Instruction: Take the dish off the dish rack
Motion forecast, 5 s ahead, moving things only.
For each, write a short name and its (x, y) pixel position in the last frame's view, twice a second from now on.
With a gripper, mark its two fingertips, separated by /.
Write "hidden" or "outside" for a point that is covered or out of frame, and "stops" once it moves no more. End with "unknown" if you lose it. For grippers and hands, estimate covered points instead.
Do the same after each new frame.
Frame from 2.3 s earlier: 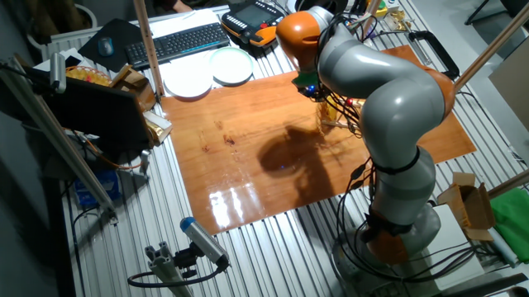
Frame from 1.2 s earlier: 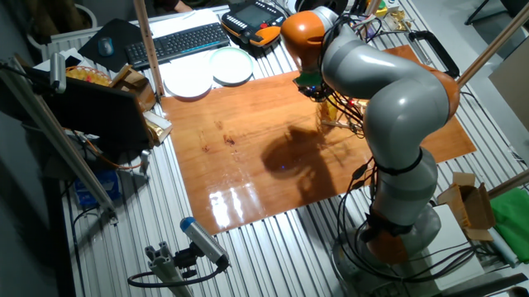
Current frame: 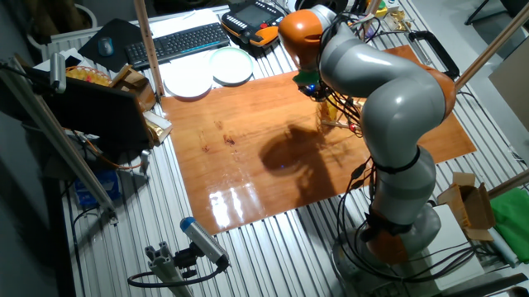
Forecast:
wooden dish rack: (350, 115) (350, 115) (350, 115) (350, 115) (350, 115) (350, 114) (343, 112) stops
gripper: (317, 99)/(318, 99) (316, 99)/(318, 99) (313, 98)/(323, 101) (315, 100)/(326, 103) (317, 102)/(327, 106) (320, 102)/(329, 106) (323, 104)/(326, 106) (323, 104)/(324, 105) (322, 104)/(324, 104) stops

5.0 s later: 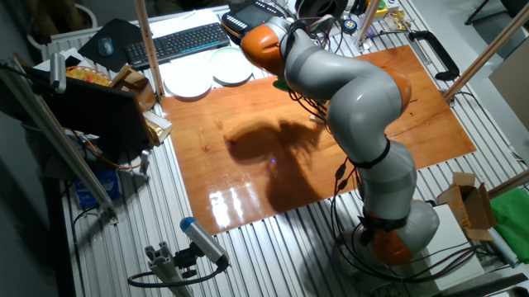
amber translucent dish: (327, 106) (327, 105) (327, 105) (328, 104) (328, 103) (327, 103) (327, 102) (326, 101) (319, 100) (313, 98) (303, 99)
gripper: (321, 100)/(322, 101) (321, 98)/(322, 98) (321, 95)/(323, 95) (323, 92)/(324, 92) (324, 92)/(326, 92) (324, 92)/(325, 92) (324, 92)/(325, 92) (326, 87)/(327, 88) (327, 86)/(328, 87) (321, 87)/(322, 87) (307, 94)/(308, 94)

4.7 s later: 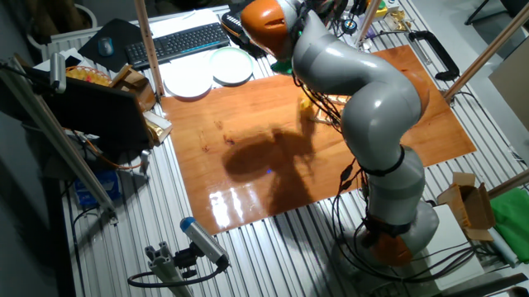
amber translucent dish: (310, 97) (298, 100) (286, 103) (280, 105) (278, 105) (278, 104) (276, 103) (275, 102) (265, 105) (260, 108) (260, 110)
gripper: (317, 88)/(318, 88) (305, 96)/(306, 96) (300, 99)/(302, 100) (298, 101)/(299, 101) (296, 102)/(297, 103) (295, 103)/(297, 104) (296, 103)/(297, 104) (295, 103)/(297, 104) (285, 106)/(286, 106) (278, 109)/(280, 110) (278, 111)/(279, 112)

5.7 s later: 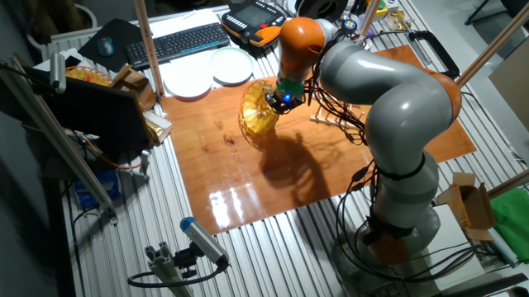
gripper: (278, 111)/(279, 112) (278, 112)/(279, 112) (278, 112)/(279, 113) (273, 115)/(274, 115) (272, 116)/(273, 116) (271, 117)/(273, 117) (268, 117)/(277, 119) (269, 117)/(278, 119) (277, 114)/(283, 115) (290, 112)/(290, 112) (295, 110)/(295, 110)

